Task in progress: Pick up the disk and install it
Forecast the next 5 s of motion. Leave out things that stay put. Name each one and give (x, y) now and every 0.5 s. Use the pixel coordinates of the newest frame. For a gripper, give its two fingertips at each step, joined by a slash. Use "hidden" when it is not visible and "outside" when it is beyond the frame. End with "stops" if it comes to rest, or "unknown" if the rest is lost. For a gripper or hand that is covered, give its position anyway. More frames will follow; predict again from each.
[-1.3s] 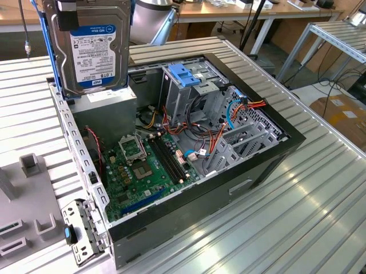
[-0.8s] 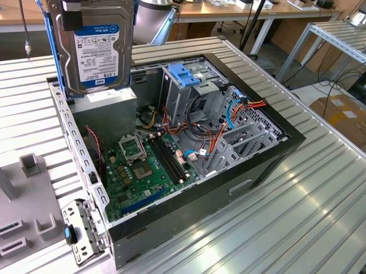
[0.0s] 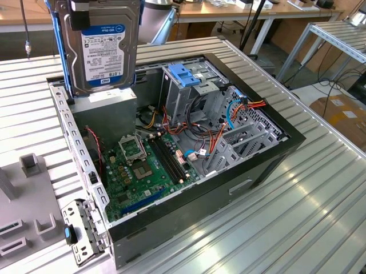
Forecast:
hard disk in blue caddy: (100, 45) (104, 45) (109, 45) (113, 45) (119, 46) (124, 46) (129, 47) (136, 48) (143, 48) stops
gripper: (73, 18)/(80, 30) (78, 18)/(85, 30) (83, 18)/(90, 29) (90, 18)/(97, 29) (95, 19)/(103, 30) (101, 20)/(109, 31) (106, 22)/(114, 33) (114, 23)/(122, 34) (122, 23)/(130, 34) stops

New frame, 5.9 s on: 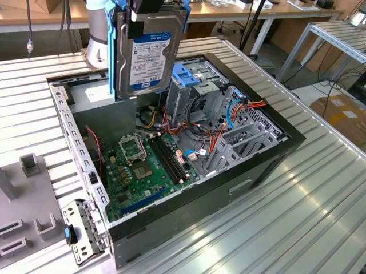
hard disk in blue caddy: (146, 51) (148, 53) (150, 55) (152, 57) (153, 58) (155, 60) (155, 61) (156, 62) (157, 63) stops
gripper: (125, 26)/(134, 37) (127, 28)/(136, 40) (129, 30)/(137, 42) (130, 32)/(139, 44) (132, 34)/(141, 46) (133, 36)/(142, 48) (135, 38)/(144, 50) (136, 39)/(145, 51) stops

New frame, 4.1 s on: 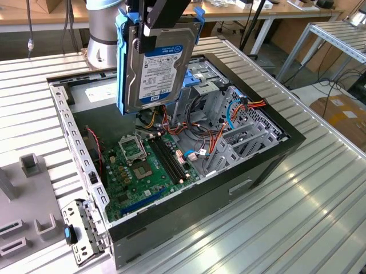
hard disk in blue caddy: (157, 63) (158, 64) (159, 65) (159, 66) (166, 69) (175, 72) (183, 74) (189, 75) (194, 76) (198, 77) (206, 78)
gripper: (136, 39)/(145, 51) (137, 40)/(146, 52) (137, 40)/(146, 52) (138, 41)/(147, 53) (142, 46)/(152, 59) (155, 50)/(166, 63) (165, 52)/(176, 65) (173, 55)/(184, 68) (180, 56)/(191, 69) (184, 57)/(195, 69) (192, 59)/(204, 72)

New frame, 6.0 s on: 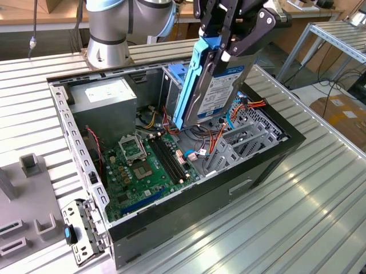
hard disk in blue caddy: (217, 80) (222, 79) (226, 79) (231, 79) (234, 79) (235, 79) (236, 79) (237, 79) (241, 78) (245, 79) (250, 82)
gripper: (204, 60)/(216, 72) (209, 60)/(221, 72) (216, 60)/(227, 72) (221, 60)/(233, 71) (224, 59)/(236, 71) (224, 59)/(236, 71) (225, 59)/(236, 71) (227, 59)/(238, 71) (231, 58)/(243, 70) (236, 59)/(247, 70) (242, 64)/(254, 76)

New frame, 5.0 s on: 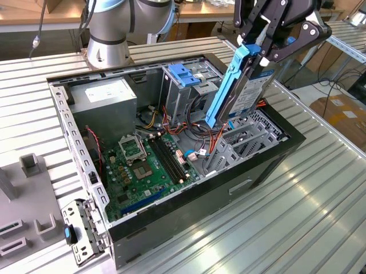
hard disk in blue caddy: (250, 82) (258, 85) (263, 86) (266, 86) (266, 86) (265, 87) (265, 89) (265, 92) (264, 94) (264, 97) (263, 100)
gripper: (242, 64)/(254, 76) (251, 67)/(263, 78) (258, 68)/(269, 79) (259, 68)/(271, 79) (259, 68)/(271, 79) (259, 68)/(271, 79) (259, 71)/(270, 81) (259, 76)/(270, 87) (258, 81)/(269, 91) (257, 84)/(268, 95) (257, 85)/(268, 95)

